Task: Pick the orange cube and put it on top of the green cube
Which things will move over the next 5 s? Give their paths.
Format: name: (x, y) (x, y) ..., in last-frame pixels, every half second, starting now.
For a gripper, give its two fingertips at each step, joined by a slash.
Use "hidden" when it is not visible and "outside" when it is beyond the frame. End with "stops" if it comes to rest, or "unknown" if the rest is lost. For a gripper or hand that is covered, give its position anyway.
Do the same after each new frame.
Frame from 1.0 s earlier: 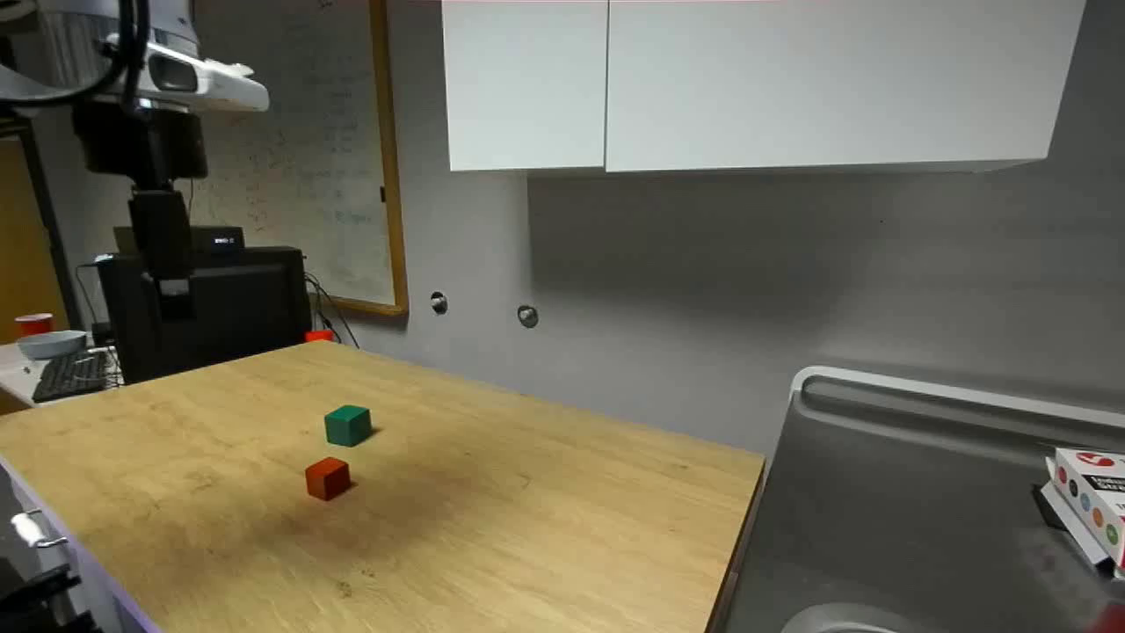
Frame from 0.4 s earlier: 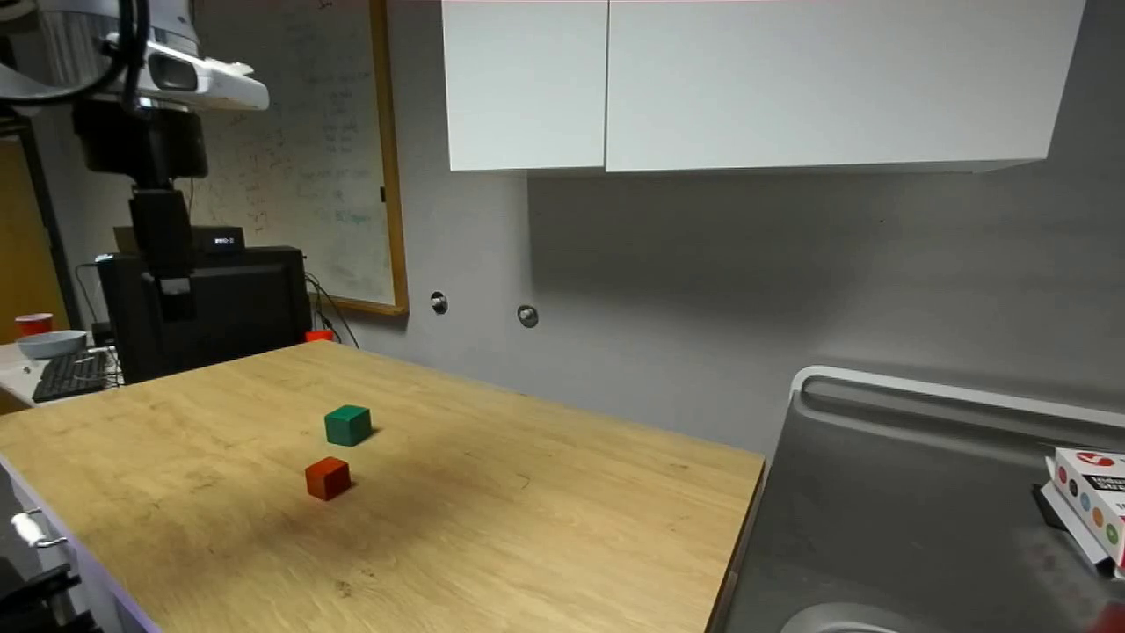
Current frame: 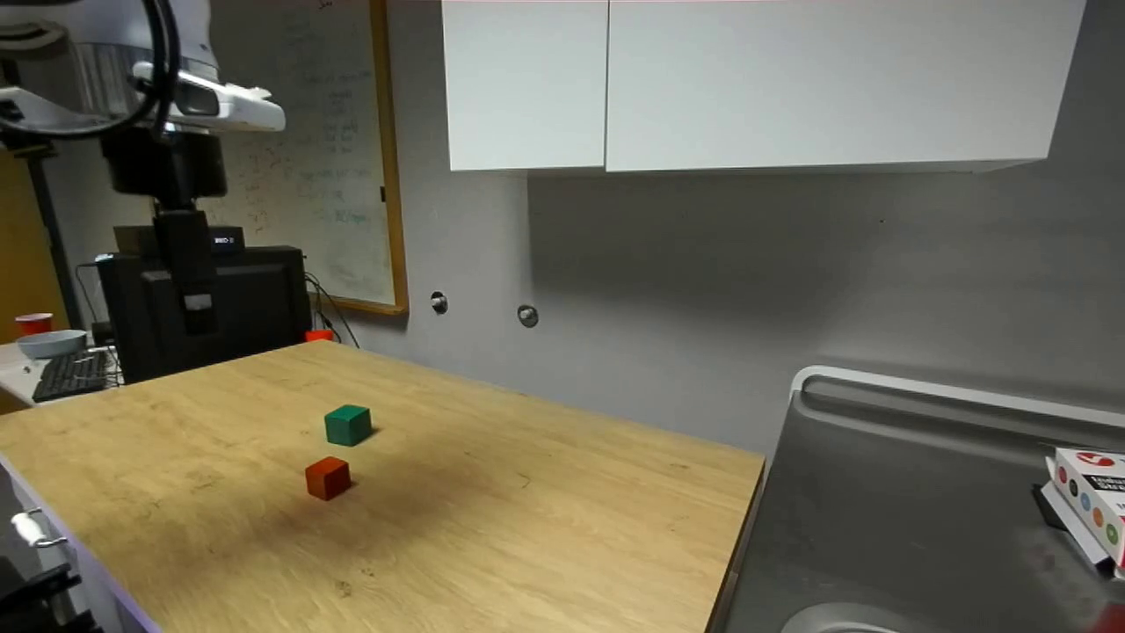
gripper: (202, 340)/(192, 318) (265, 392)/(241, 370) (287, 448)/(255, 428) (319, 477)/(286, 456) (353, 493)/(322, 474) (360, 488)/(348, 481) (367, 465)/(362, 464) (376, 467)/(352, 457) (339, 498)/(306, 477) (313, 510)/(292, 496) (318, 503)/(294, 488)

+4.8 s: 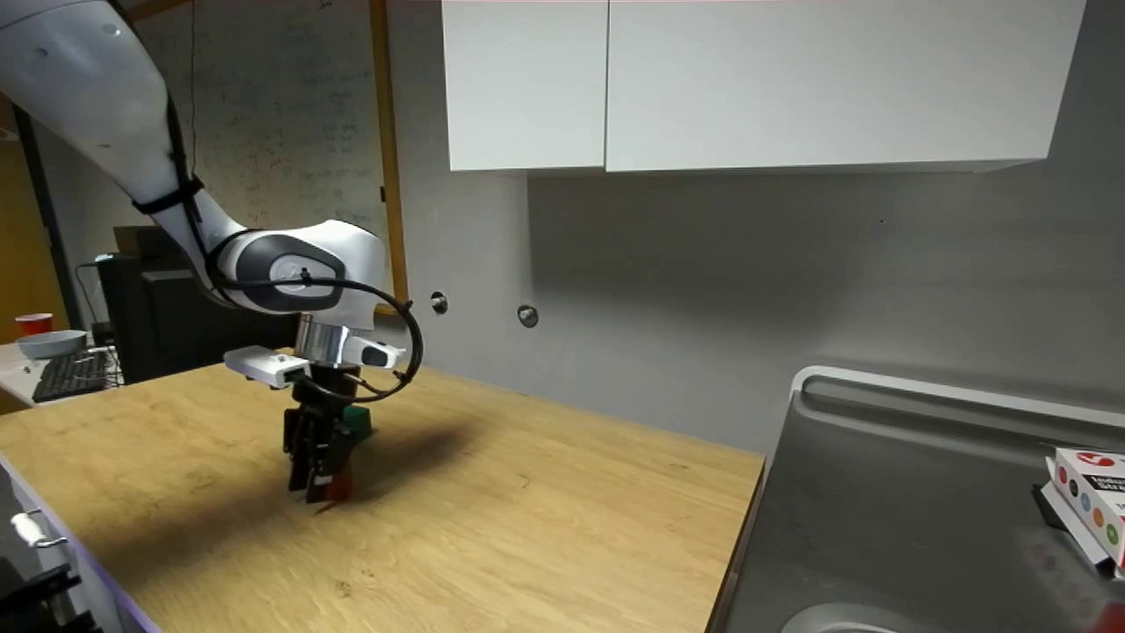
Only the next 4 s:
orange cube: (334, 480) (334, 480) (334, 480) (342, 479) (350, 475) (356, 462) (352, 440) (349, 419) (346, 406)
gripper: (312, 506)/(295, 495) (328, 495)/(294, 475) (334, 496)/(300, 476) (335, 504)/(312, 490) (339, 497)/(323, 488) (350, 479)/(333, 472) (357, 446)/(338, 443) (349, 426)/(330, 426) (337, 419)/(318, 419)

